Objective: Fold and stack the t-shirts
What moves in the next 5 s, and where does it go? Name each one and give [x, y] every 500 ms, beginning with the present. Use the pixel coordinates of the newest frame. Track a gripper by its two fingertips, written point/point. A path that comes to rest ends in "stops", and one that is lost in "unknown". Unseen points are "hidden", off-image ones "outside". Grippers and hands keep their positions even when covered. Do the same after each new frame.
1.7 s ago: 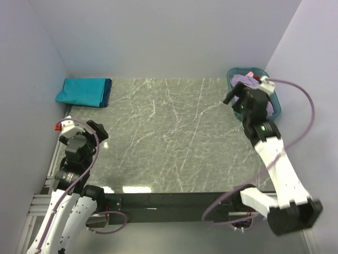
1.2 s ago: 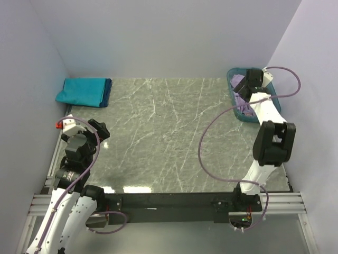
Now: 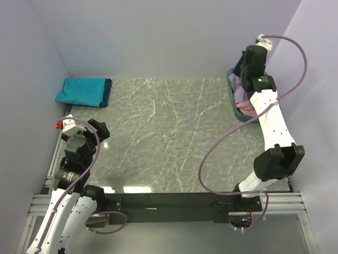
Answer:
purple t-shirt: [246, 88] [187, 101] [169, 126] [178, 139] [179, 139] [180, 139] [180, 139] [180, 139] [177, 132] [174, 128] [170, 127]
robot's left gripper: [87, 131]/[104, 122] [87, 131]/[104, 122] [87, 131]/[104, 122] [98, 133]/[115, 125] [117, 150]/[132, 143] [124, 154]/[138, 148] [130, 157]/[142, 151] [138, 153]/[138, 153] [131, 150]/[131, 150] [129, 150]/[129, 150] [122, 138]/[122, 138]
robot's right gripper: [239, 66]/[239, 66] [186, 51]/[186, 51] [203, 81]/[203, 81] [201, 116]/[211, 118] [159, 148]/[166, 141] [154, 150]/[159, 143] [156, 151]/[160, 144] [159, 147]/[159, 147] [175, 84]/[175, 84] [178, 102]/[186, 99] [200, 139]/[207, 138]

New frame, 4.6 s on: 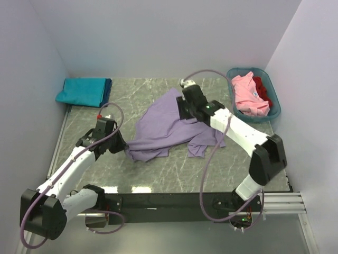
purple t-shirt: [173, 128] [169, 127] [167, 127] [167, 126] [166, 126] [162, 126] [161, 126] [161, 126] [168, 124] [170, 123] [171, 123]
robot's left gripper: [128, 147]/[128, 147] [119, 139]/[119, 139] [116, 139]/[116, 139] [101, 137]/[101, 137] [102, 132]/[102, 132] [101, 125]/[101, 125] [100, 125]/[100, 125] [99, 124]/[99, 124] [101, 101]/[101, 101] [120, 89]/[122, 87] [108, 102]/[119, 97]
robot's right gripper: [180, 114]/[188, 112] [206, 138]/[214, 138] [208, 143]/[214, 144] [214, 124]/[214, 124] [220, 88]/[226, 90] [177, 140]/[184, 138] [169, 162]/[175, 158] [191, 159]/[191, 159] [224, 143]/[224, 143] [221, 136]/[221, 136] [218, 138]/[218, 138]

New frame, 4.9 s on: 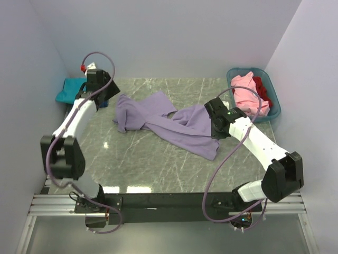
purple t-shirt: [171, 123] [171, 123] [171, 123] [171, 123] [171, 123] [170, 123] [165, 124] [165, 124] [165, 124] [165, 124] [161, 118]
robot's left gripper: [108, 95]/[118, 89] [112, 132]/[123, 127] [116, 132]/[125, 128] [115, 131]/[121, 128] [116, 129]/[120, 127] [118, 129]/[118, 129] [108, 145]/[109, 144] [99, 152]/[107, 143] [104, 153]/[111, 148] [107, 152]/[111, 150] [107, 146]/[107, 146]

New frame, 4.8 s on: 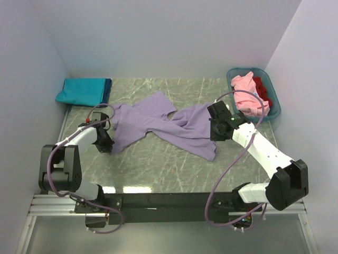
purple t-shirt: [165, 124] [154, 105] [142, 95] [136, 129] [152, 149] [155, 148] [158, 146] [161, 145] [161, 145] [161, 148] [161, 150]
robot's left gripper: [110, 151]/[110, 151] [73, 77]/[73, 77] [23, 60]/[23, 60] outside [95, 78]/[95, 78] [112, 89]/[112, 89] [112, 79]/[112, 79] [114, 88]/[114, 88] [111, 90]/[111, 90] [112, 104]/[112, 104] [110, 107]/[110, 107]
robot's right gripper: [216, 139]/[216, 139] [223, 96]/[223, 96] [261, 78]/[261, 78] [279, 87]/[279, 87] [222, 104]/[222, 104] [217, 106]/[217, 106] [218, 93]/[218, 93] [218, 96]/[218, 96] [221, 99]/[221, 99] [223, 105]/[223, 105] [226, 108]/[226, 108]

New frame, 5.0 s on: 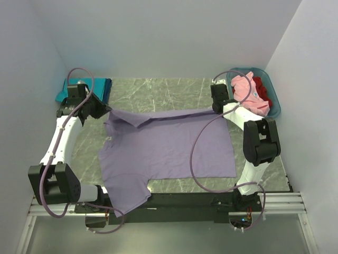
robot's left gripper: [111, 108]/[111, 108] [110, 115]/[110, 115] [107, 121]/[107, 121] [109, 135]/[109, 135] [107, 152]/[113, 146] [97, 134]/[105, 126] [108, 121]/[112, 118] [103, 131]/[105, 129] [98, 132]/[100, 130] stops
robot's right gripper: [226, 108]/[226, 108] [227, 114]/[227, 114] [224, 118]/[224, 118] [221, 124]/[226, 124] [218, 119]/[224, 120] [213, 119]/[218, 119] [213, 116]/[217, 117] [215, 114]/[218, 115] [215, 113]/[219, 114] [213, 113]/[216, 114] [218, 110]/[218, 110]

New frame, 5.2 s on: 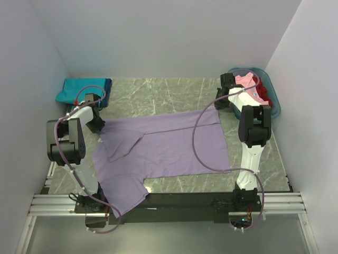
robot's left gripper: [96, 132]/[99, 130] [92, 134]/[102, 127] [97, 128]/[111, 119] [130, 144]/[139, 144] [136, 146]/[139, 146] [132, 146]/[134, 146] [124, 140]/[127, 141] [119, 132]/[124, 132] [121, 128]/[131, 129] [127, 138]/[133, 140] [129, 139]/[133, 141]
robot's right gripper: [217, 109]/[218, 109] [217, 110]/[221, 112] [194, 119]/[199, 121] [185, 134]/[191, 135] [187, 136]/[192, 137] [187, 136]/[192, 137] [187, 138]/[191, 138] stops

